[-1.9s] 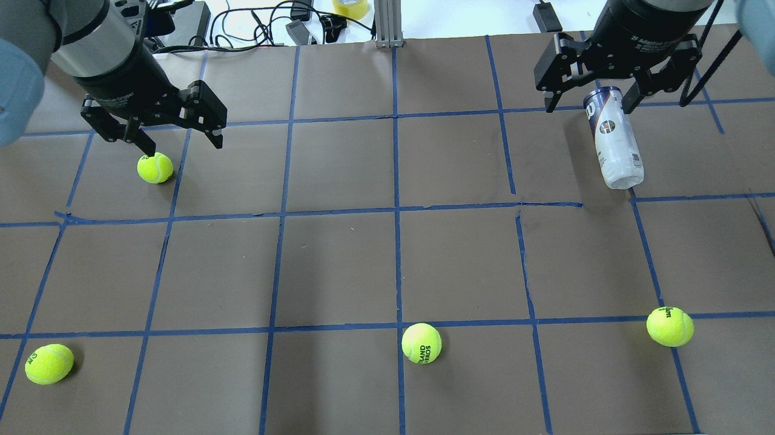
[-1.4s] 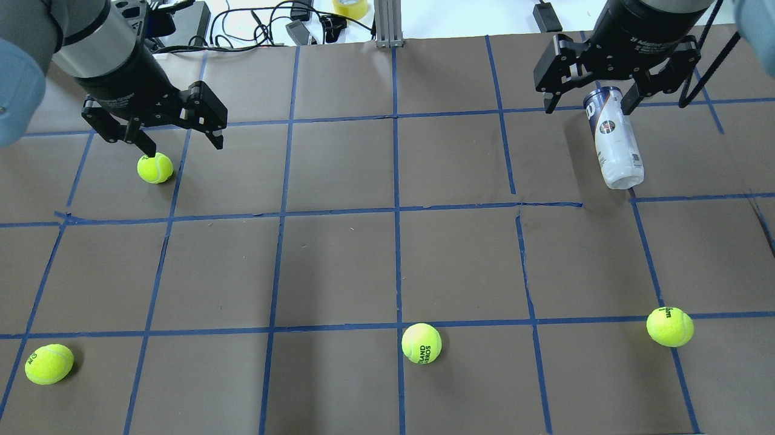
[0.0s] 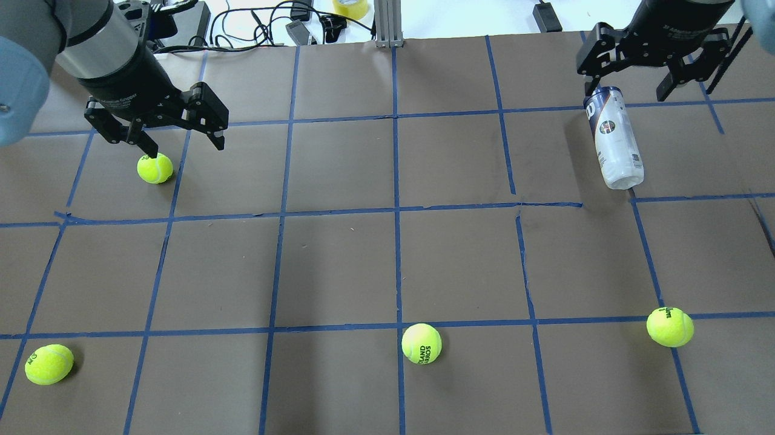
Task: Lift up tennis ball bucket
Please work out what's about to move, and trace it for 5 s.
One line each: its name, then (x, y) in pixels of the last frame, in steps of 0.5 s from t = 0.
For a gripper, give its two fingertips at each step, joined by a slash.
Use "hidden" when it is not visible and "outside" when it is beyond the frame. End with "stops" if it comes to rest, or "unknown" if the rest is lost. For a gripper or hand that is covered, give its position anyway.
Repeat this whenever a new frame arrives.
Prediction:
robot's right gripper: (589, 91)/(655, 95) (605, 89)/(661, 93) (607, 104)/(653, 106) (599, 115)/(642, 117) (593, 125)/(635, 127) (591, 131)/(633, 133) (590, 133)/(631, 135) (588, 136)/(629, 138) (588, 138)/(629, 140) stops

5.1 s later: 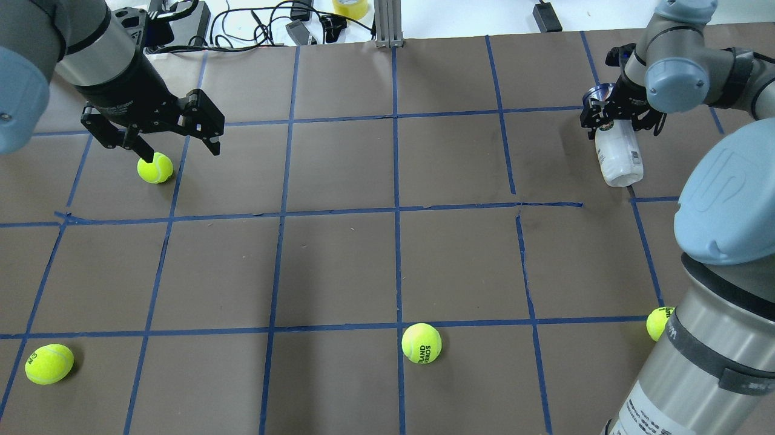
white and navy tennis ball can: (613, 135) (600, 125) (545, 119) (476, 122) (411, 137) (381, 155) (360, 172) (339, 188) stops
robot's left gripper: (155, 158)/(215, 151) (153, 157)/(214, 150) (152, 156)/(213, 149) (128, 155)/(189, 144) (111, 155)/(171, 144) (105, 156)/(165, 146) (106, 156)/(165, 146) (106, 156)/(166, 146) (107, 156)/(166, 146) (111, 156)/(169, 147) (132, 162)/(187, 150)
robot's right gripper: (592, 137)/(623, 139) (582, 129)/(614, 127) (521, 128)/(550, 117) (457, 138)/(477, 118) (398, 156)/(411, 128) (346, 192)/(350, 161) (339, 204)/(339, 171) (339, 207)/(339, 172) (340, 204)/(341, 165) (351, 177)/(360, 138) (387, 139)/(405, 100)

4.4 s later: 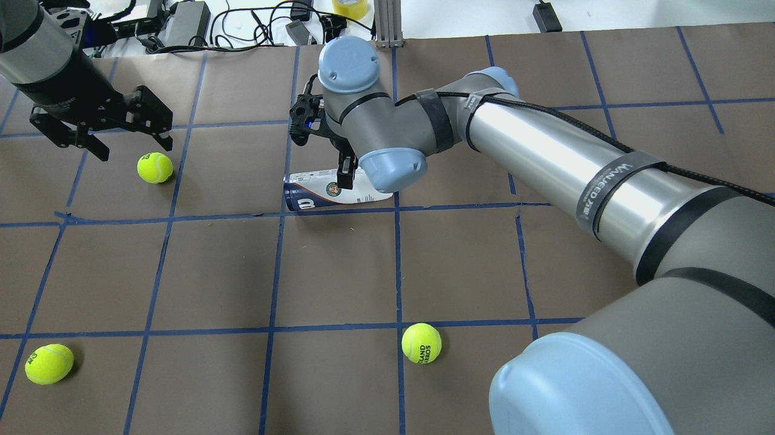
white and navy tennis ball can: (339, 188) (339, 188) (339, 188) (339, 188) (339, 188) (339, 188) (339, 188) (339, 188) (340, 186) (338, 177) (314, 156)
robot's left gripper: (109, 156)/(168, 146) (128, 161)/(183, 149) (178, 169)/(224, 153) (228, 170)/(264, 153) (256, 171)/(286, 152) (274, 179)/(303, 161) (285, 190)/(313, 173) (291, 192)/(318, 173) (299, 190)/(316, 178) (299, 172)/(306, 166) (294, 139)/(296, 138)
robot's right gripper: (349, 181)/(356, 141) (381, 143)/(399, 104) (437, 117)/(465, 81) (475, 106)/(519, 80) (500, 102)/(557, 86) (512, 98)/(574, 87) (526, 99)/(588, 90) (541, 99)/(605, 93) (542, 105)/(606, 100) stops

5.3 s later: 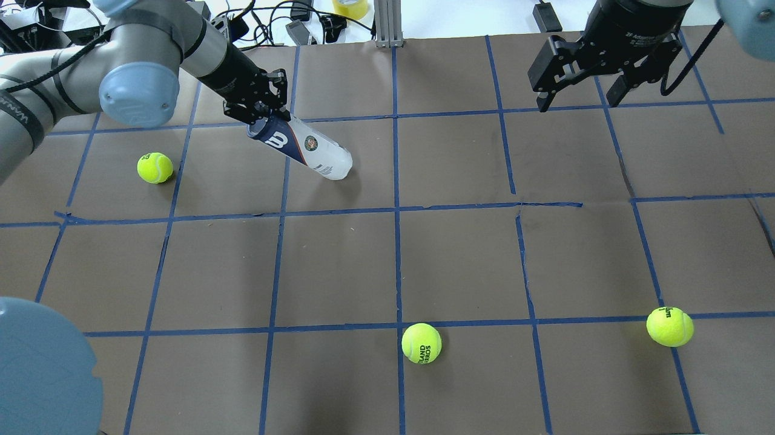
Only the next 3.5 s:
robot's left gripper: (286, 119)/(286, 119) (291, 98)/(291, 98) (311, 102)/(311, 102) (320, 113)/(320, 113) (305, 109)/(334, 105) (281, 92)/(332, 85) (211, 73)/(267, 68) (168, 98)/(225, 93)

